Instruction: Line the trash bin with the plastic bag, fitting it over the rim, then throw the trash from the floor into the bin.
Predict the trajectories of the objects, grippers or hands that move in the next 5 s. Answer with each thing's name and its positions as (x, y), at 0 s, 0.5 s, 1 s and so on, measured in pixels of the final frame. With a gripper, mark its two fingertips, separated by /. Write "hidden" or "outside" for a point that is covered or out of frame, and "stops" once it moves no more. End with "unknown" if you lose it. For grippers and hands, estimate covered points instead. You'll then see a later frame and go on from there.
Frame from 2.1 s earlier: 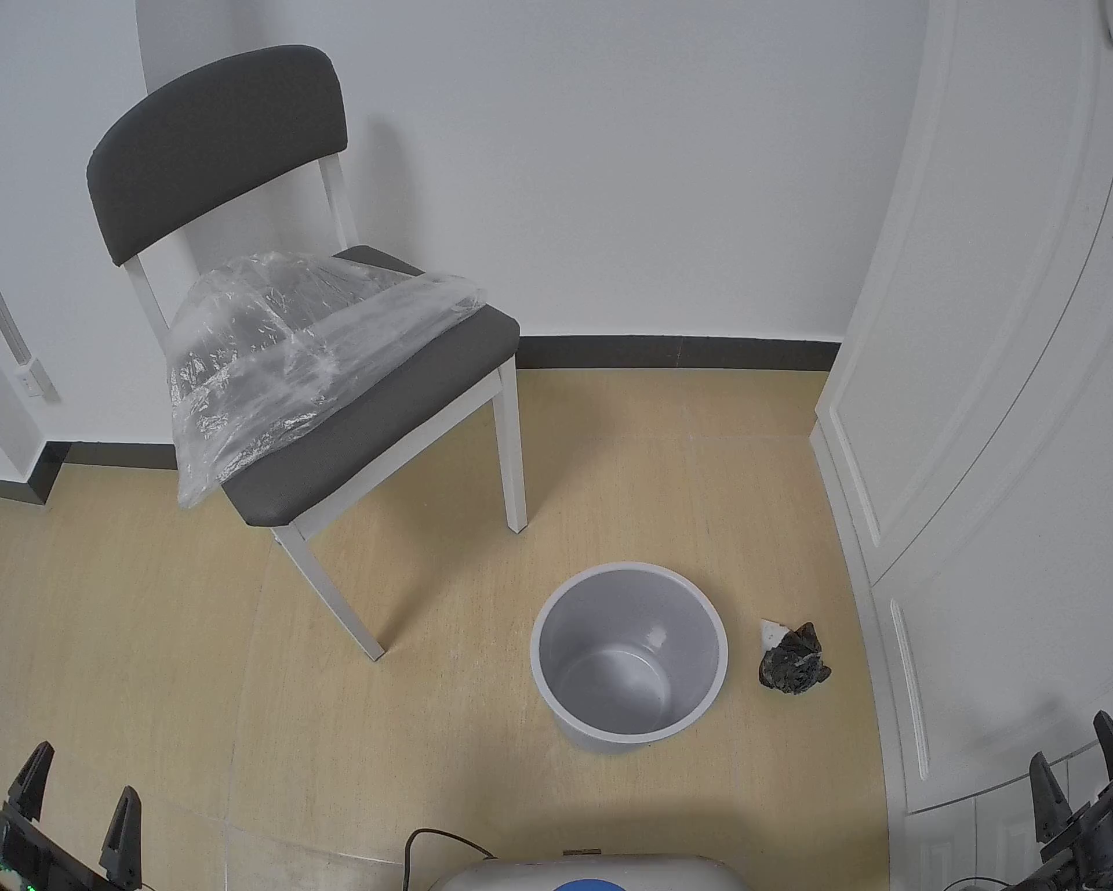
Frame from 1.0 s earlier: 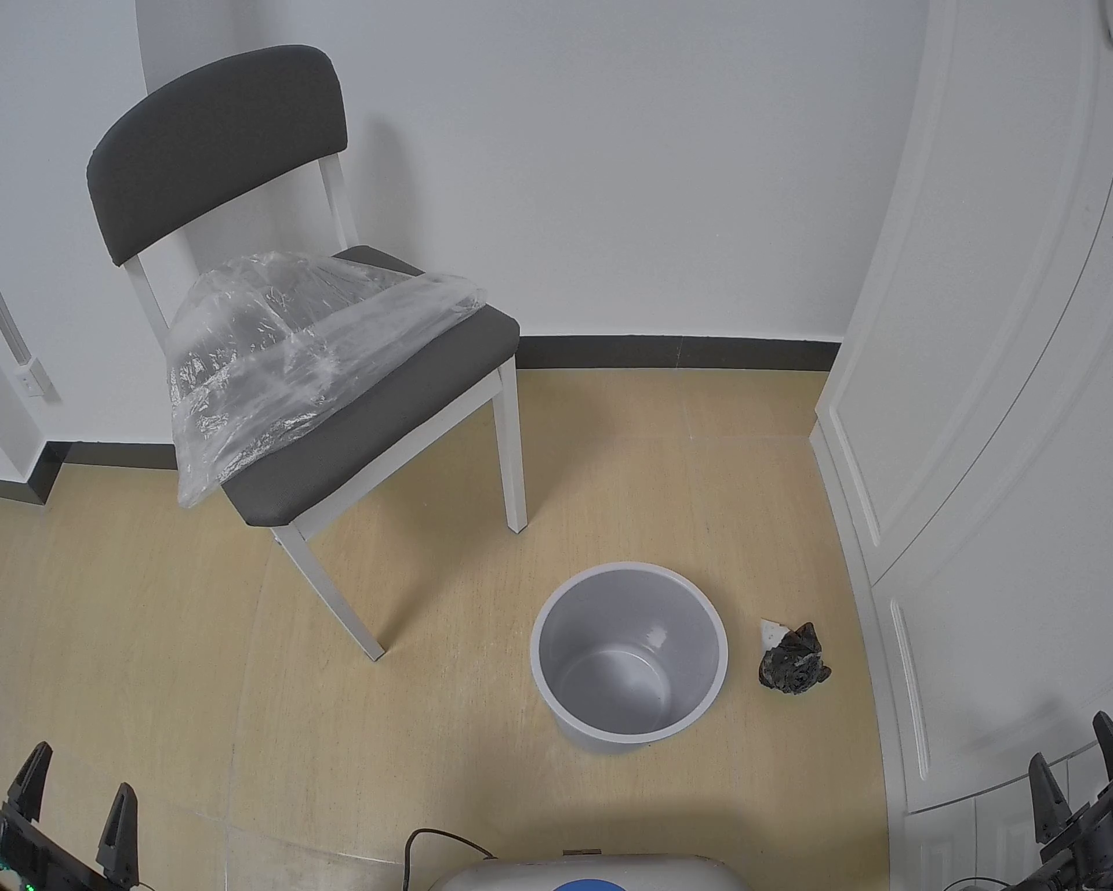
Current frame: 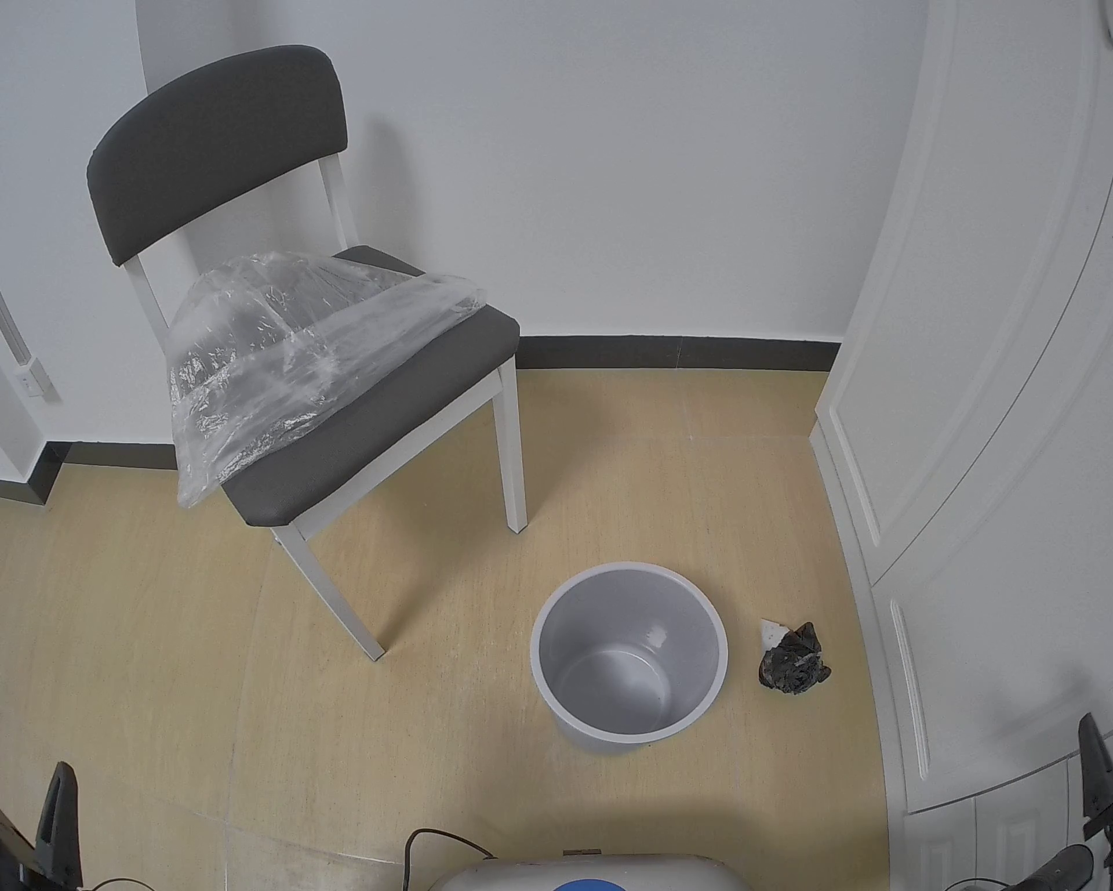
robot's left gripper: outside/(66, 763) outside/(37, 676) (10, 498)/(76, 526) (46, 486)/(118, 507) (55, 449)/(132, 459) (88, 437)/(172, 448) (100, 442)/(185, 456) (120, 423)/(210, 439) (142, 412)/(239, 428) (176, 397)/(276, 412) (205, 382)/(306, 398)
robot's right gripper: (1084, 718)/outside outside (1074, 398)/outside (1031, 391)/(1075, 420) (977, 357)/(1035, 399) (965, 372)/(1025, 410) (961, 376)/(1022, 413) (947, 383)/(1010, 420) (941, 384)/(1004, 421) (909, 385)/(977, 424) (904, 385)/(974, 423)

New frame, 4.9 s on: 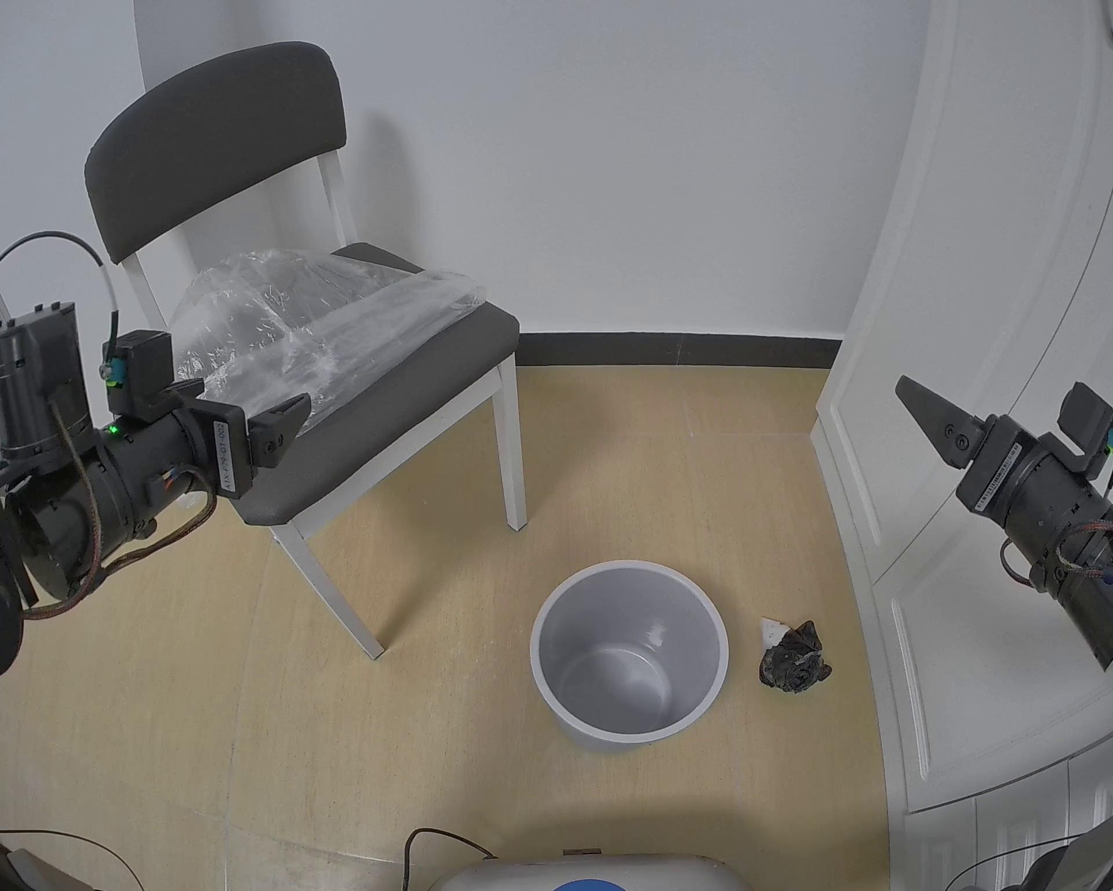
clear plastic bag: (292, 353) (292, 353) (292, 353) (292, 354) (290, 356) (295, 359) (309, 364) (335, 382) (378, 419) (413, 467) (454, 537)
robot's left gripper: (202, 386)/(304, 403) (197, 390)/(289, 410) (215, 415)/(298, 439) (188, 419)/(268, 439) (218, 422)/(233, 425) (214, 416)/(219, 416) (212, 381)/(217, 382) (252, 353)/(257, 353) (317, 331)/(323, 330) (327, 361)/(334, 360) (338, 365)/(345, 363)
robot's right gripper: (904, 385)/(974, 423) (900, 386)/(970, 423) (886, 366)/(958, 410) (880, 368)/(953, 411) (881, 366)/(954, 410) (875, 367)/(948, 412) (842, 398)/(919, 439) (820, 421)/(898, 457) (812, 439)/(893, 471) (791, 471)/(875, 496) (780, 489)/(866, 509)

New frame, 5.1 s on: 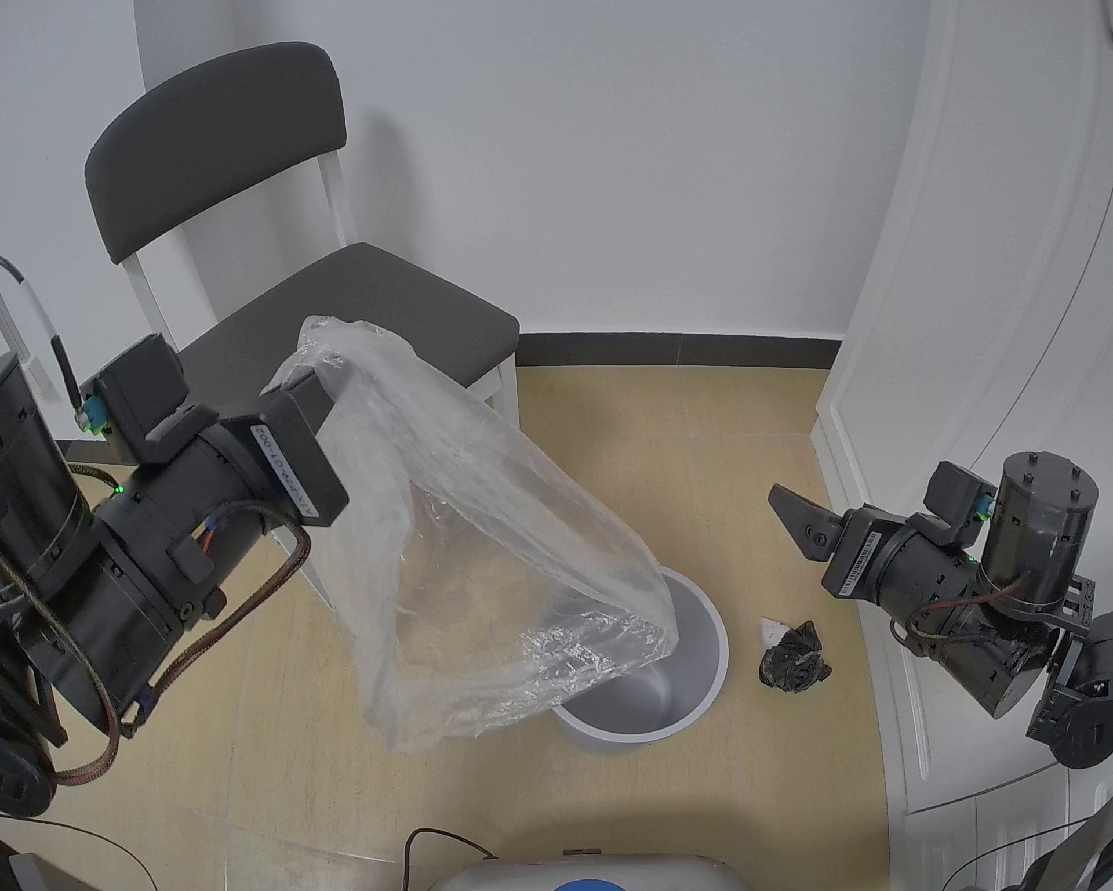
clear plastic bag: (463, 552) (480, 567) (459, 555) (443, 541) (467, 554) (485, 562) (488, 564) (530, 565) (571, 568) (600, 581) (579, 591)
robot's left gripper: (341, 367)/(348, 366) (346, 368)/(353, 366) (348, 368)/(355, 367) (351, 369)/(358, 368) (356, 372)/(364, 371) (358, 374)/(365, 372) (360, 375)/(367, 374) (392, 375)/(400, 374) (438, 378)/(446, 377) (445, 381)/(453, 380) (461, 391)/(470, 390)
robot's right gripper: (778, 491)/(865, 510) (777, 493)/(863, 510) (777, 492)/(864, 510) (777, 493)/(864, 510) (778, 492)/(865, 510) (780, 489)/(866, 507) (782, 486)/(868, 505) (771, 500)/(858, 515) (753, 529)/(844, 537) (754, 533)/(845, 540) (752, 539)/(842, 545)

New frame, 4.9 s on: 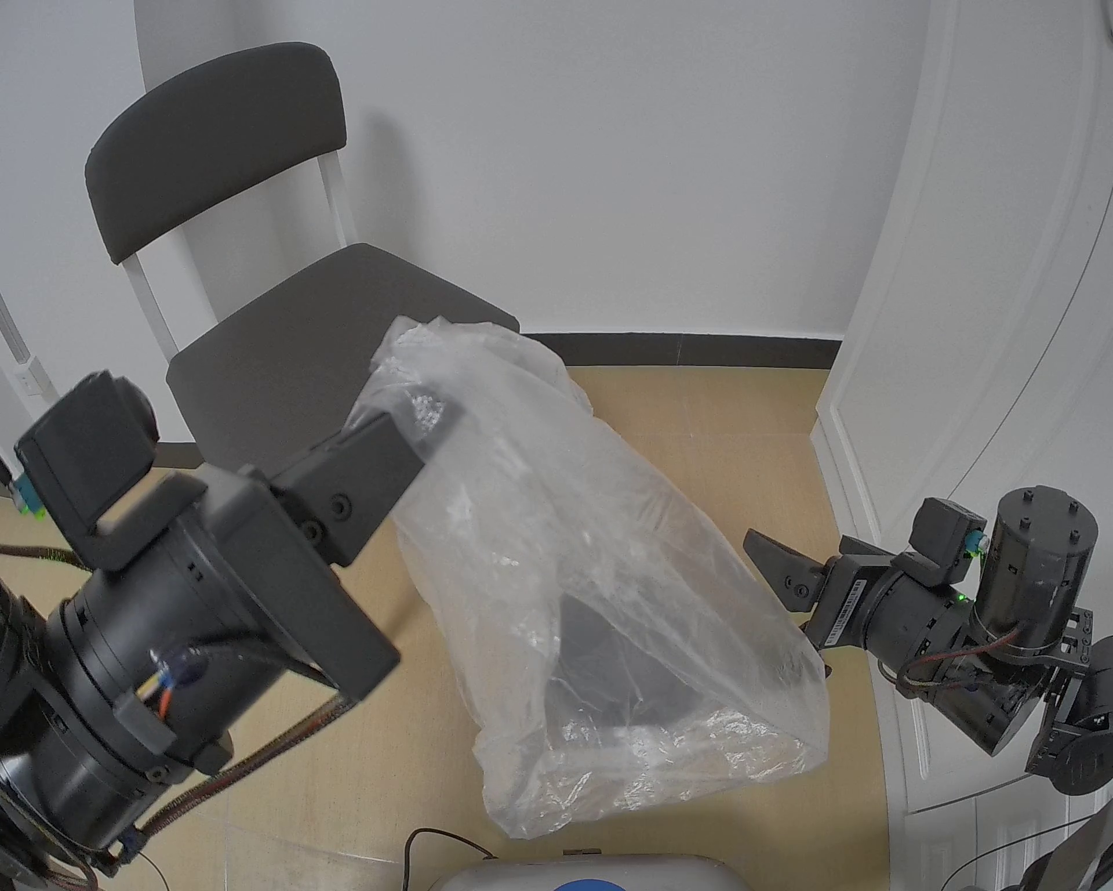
clear plastic bag: (586, 588) (553, 602) (549, 592) (519, 540) (515, 503) (520, 472) (538, 492) (578, 530) (645, 575) (655, 602) (665, 631)
robot's left gripper: (457, 389)/(466, 388) (480, 399)/(489, 398) (434, 338)/(442, 336) (394, 300)/(401, 297) (400, 275)/(407, 271) (390, 260)/(396, 256) (378, 249)/(385, 244) (408, 318)/(415, 316) (459, 471)/(466, 471) (487, 519)/(494, 520) (496, 548)/(503, 550)
robot's right gripper: (753, 537)/(844, 542) (733, 549)/(819, 556) (790, 590)/(874, 582) (813, 707)/(895, 658) (684, 737)/(783, 684) (656, 645)/(755, 621) (716, 586)/(772, 577) (788, 570)/(792, 569) (823, 543)/(827, 543) (821, 519)/(825, 519) (822, 541)/(826, 541)

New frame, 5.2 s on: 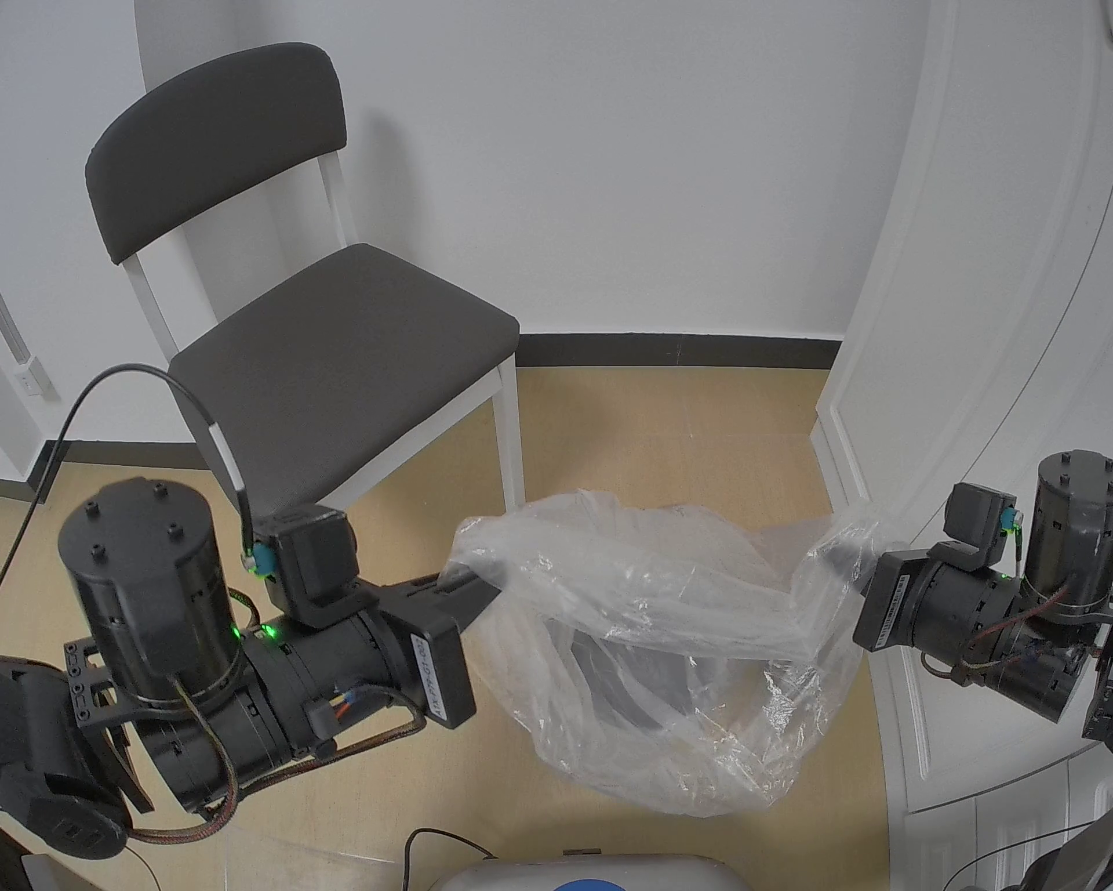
clear plastic bag: (670, 644) (671, 670) (682, 664) (691, 677) (686, 688) (670, 680) (654, 672) (651, 675) (649, 679) (640, 697) (642, 688)
robot's left gripper: (496, 571)/(503, 573) (495, 612)/(501, 615) (505, 638)/(511, 640) (519, 658)/(525, 660) (501, 635)/(507, 637) (458, 601)/(464, 603) (425, 584)/(430, 586) (502, 563)/(507, 564) (553, 627)/(558, 629) (559, 641)/(564, 642) (563, 636)/(568, 637)
robot's right gripper: (825, 550)/(830, 549) (831, 561)/(835, 560) (838, 548)/(842, 548) (832, 567)/(836, 566) (836, 590)/(840, 589) (854, 599)/(858, 598) (871, 629)/(875, 626) (842, 560)/(846, 559) (742, 635)/(747, 633) (732, 662)/(736, 661) (742, 620)/(745, 621)

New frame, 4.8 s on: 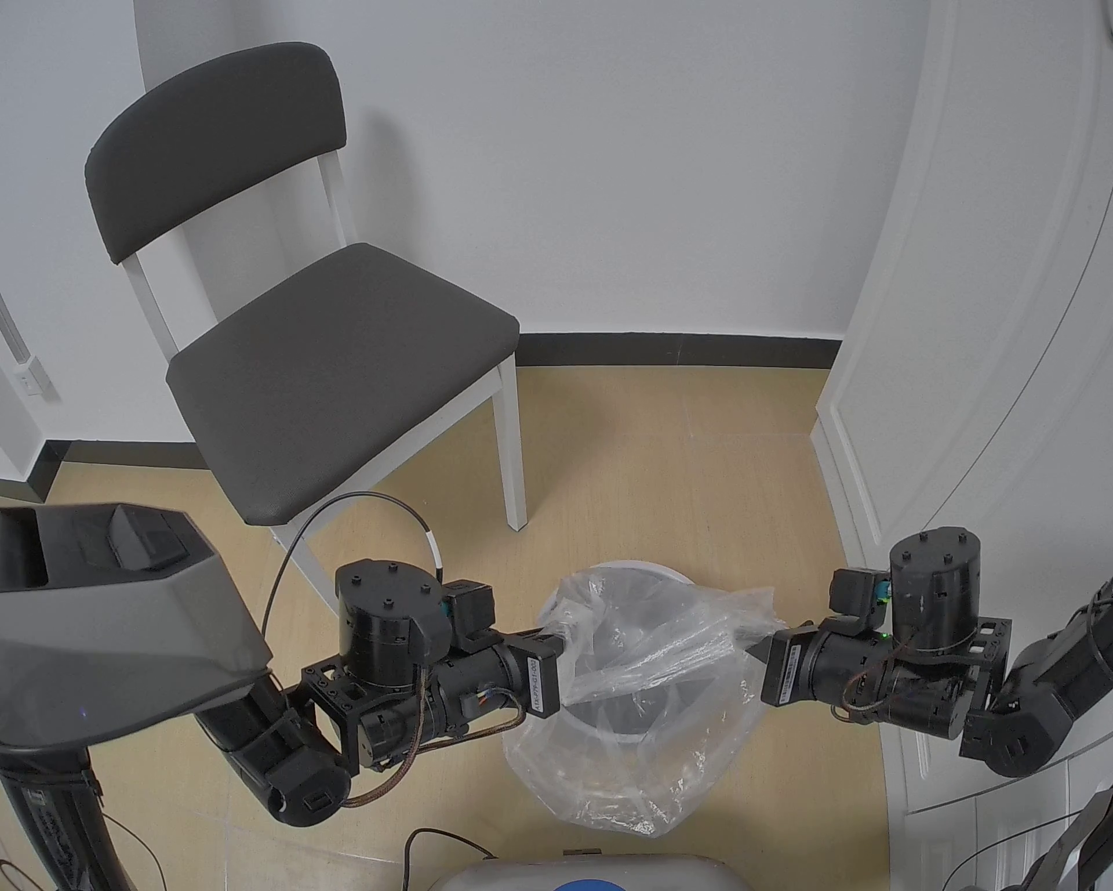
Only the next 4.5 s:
clear plastic bag: (642, 696) (643, 675) (639, 667) (635, 658) (635, 658) (638, 665) (637, 664) (637, 676) (635, 687) (631, 678)
robot's left gripper: (566, 631)/(571, 632) (562, 608)/(567, 608) (529, 595)/(533, 593) (517, 600)/(521, 599) (491, 620)/(496, 620) (486, 631)/(491, 631) (486, 629)/(490, 629) (473, 644)/(477, 644) (468, 662)/(472, 663) (474, 651)/(479, 652)
robot's right gripper: (739, 636)/(744, 636) (735, 594)/(739, 595) (752, 572)/(755, 574) (754, 579)/(757, 582) (773, 589)/(776, 591) (779, 597)/(782, 598) (778, 594)/(782, 595) (782, 608)/(785, 609) (784, 624)/(788, 625) (779, 617)/(783, 617)

